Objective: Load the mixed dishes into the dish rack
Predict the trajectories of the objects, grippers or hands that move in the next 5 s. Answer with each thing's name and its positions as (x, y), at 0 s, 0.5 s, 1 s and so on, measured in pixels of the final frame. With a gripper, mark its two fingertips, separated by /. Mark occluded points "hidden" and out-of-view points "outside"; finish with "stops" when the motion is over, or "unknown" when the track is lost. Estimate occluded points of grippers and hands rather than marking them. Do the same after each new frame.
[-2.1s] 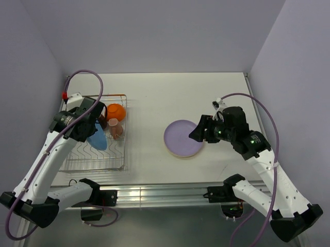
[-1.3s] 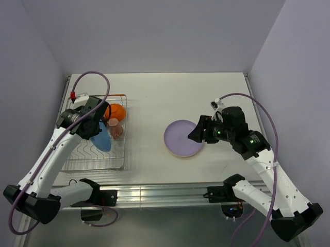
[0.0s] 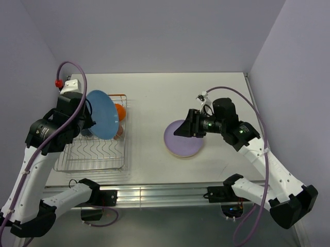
blue plate: (102, 115) (94, 111) (75, 120) (70, 126) (78, 124) (67, 109) (69, 122) (67, 137) (66, 137) (66, 139) (67, 140)
robot's left gripper: (87, 117)/(90, 116) (80, 109)/(83, 109) (58, 124)/(62, 124) (58, 132)/(62, 132) (70, 126)/(73, 126) (52, 106)/(56, 106) (54, 126)/(58, 126) (53, 140)/(57, 140) (50, 145)/(53, 144) (50, 149)/(54, 149) (55, 147)/(59, 147)
robot's right gripper: (174, 133)/(182, 133) (171, 127)/(178, 127) (169, 131)/(177, 131) (169, 139)/(177, 139) (175, 146)/(184, 147) (177, 146)/(187, 148) (178, 151)/(187, 153) (178, 152)/(187, 154) stops

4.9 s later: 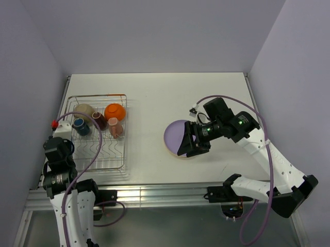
purple plate: (184, 138) (184, 138) (184, 138) (184, 138) (184, 138) (184, 138) (183, 137) (183, 135) (180, 132) (176, 127) (171, 119)
robot's left gripper: (54, 148)/(57, 148) (58, 146)/(62, 146) (49, 144)/(68, 143) (21, 130)/(44, 121) (48, 114)/(69, 104) (82, 103)/(102, 98) (88, 96)/(109, 92) (102, 97)/(122, 94) (126, 107)/(142, 105) (141, 113)/(154, 110) (151, 122)/(161, 120)
robot's right gripper: (178, 154)/(186, 155) (177, 153)/(186, 155) (178, 144)/(188, 147) (190, 143)/(199, 148) (200, 141)/(206, 143) (203, 141)/(205, 141) (203, 141)/(203, 141) (203, 139)/(203, 139) (199, 133)/(199, 133) (197, 130)/(197, 130) (193, 123)/(193, 123)

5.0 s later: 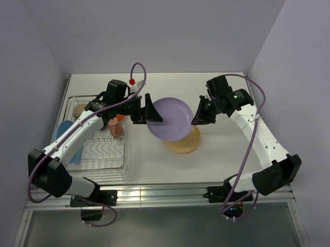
purple plate: (170, 119) (170, 118) (156, 116) (89, 113) (66, 122) (69, 133) (78, 130) (76, 123) (70, 115) (79, 128) (81, 134)
robot's left gripper: (152, 122)/(162, 120) (158, 122)/(160, 121) (143, 119)/(145, 119) (76, 122)/(80, 121) (53, 132)/(57, 131) (55, 142)/(59, 141) (63, 141)/(67, 141) (70, 128)/(74, 127) (56, 121)/(61, 121) (65, 132)/(69, 132) (67, 138)/(71, 138)
robot's right gripper: (193, 123)/(193, 123) (193, 123)/(193, 123) (191, 122)/(202, 126) (193, 134)/(203, 137) (191, 138)/(201, 140) (191, 141)/(200, 143) (191, 142)/(201, 144) (191, 143)/(201, 145) stops

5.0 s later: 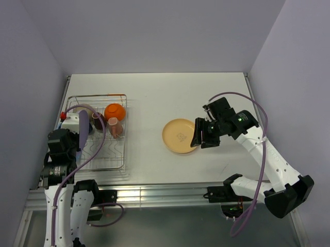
purple plate: (81, 134) (82, 138) (83, 139) (86, 141) stops
yellow plate: (181, 136) (181, 136) (181, 136) (181, 136) (181, 136) (181, 136) (180, 135) (175, 130) (170, 120) (167, 123) (162, 128)
robot's left gripper: (67, 137)/(71, 137) (71, 141)/(74, 141) (71, 142)/(75, 142) (75, 143)/(83, 143) (60, 137)/(83, 136) (49, 118)/(72, 109) (75, 112)/(92, 101) (127, 110)/(143, 104) (145, 111)/(158, 108) (158, 118)/(164, 117) (143, 114)/(149, 113)
robot's right gripper: (191, 146)/(201, 147) (191, 146)/(200, 147) (191, 145)/(200, 146) (191, 145)/(201, 146) (195, 146)/(205, 149) (193, 145)/(202, 148) (192, 145)/(198, 147) (194, 132)/(194, 132) (188, 127)/(188, 127) (184, 128)/(184, 128) (178, 122)/(192, 126)

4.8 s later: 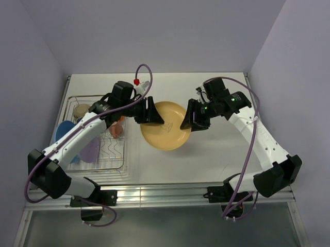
yellow plate: (166, 126) (157, 131) (157, 121) (153, 118) (151, 119) (147, 119) (156, 115) (169, 114) (165, 124) (154, 124) (117, 124)
robot's left gripper: (157, 122)/(163, 121) (107, 102)/(107, 102) (109, 120)/(109, 120) (121, 115)/(126, 114) (119, 122)/(123, 121) (115, 127)/(123, 126) (117, 128)/(127, 126) (133, 122)/(142, 119) (149, 120)/(154, 118) (154, 121)/(155, 120) (110, 114)/(113, 114)
robot's right gripper: (181, 127)/(189, 130) (184, 121)/(198, 125) (181, 129)/(196, 133) (174, 127)/(188, 131) (158, 113)/(171, 116) (158, 120)/(168, 121) (167, 120)/(167, 120) (191, 117)/(191, 117) (185, 126)/(185, 126) (176, 122)/(192, 126) (188, 112)/(205, 118)

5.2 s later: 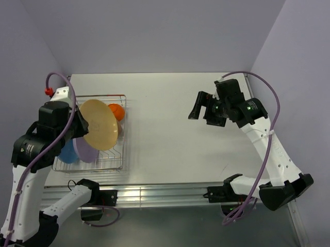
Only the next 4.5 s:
blue plate: (69, 142) (69, 142) (68, 142) (68, 142) (68, 138) (67, 137) (64, 137) stops
purple plate: (87, 141) (87, 141) (85, 141) (87, 141) (87, 137) (86, 136) (83, 136) stops
yellow plate: (98, 125) (86, 132) (87, 139) (91, 138) (92, 135) (92, 134) (89, 134) (90, 134) (93, 136) (94, 136)
robot's left gripper: (84, 123)/(88, 123) (73, 128)/(77, 128) (75, 137)/(79, 137) (82, 134)/(85, 134) (83, 128)/(86, 129) (81, 130)/(85, 130) (79, 130)/(83, 130) (81, 129)/(85, 129) (70, 130)/(92, 132) (105, 109)/(126, 109)
robot's right gripper: (190, 117)/(207, 122) (190, 122)/(207, 127) (189, 124)/(206, 129) (189, 125)/(206, 130) stops

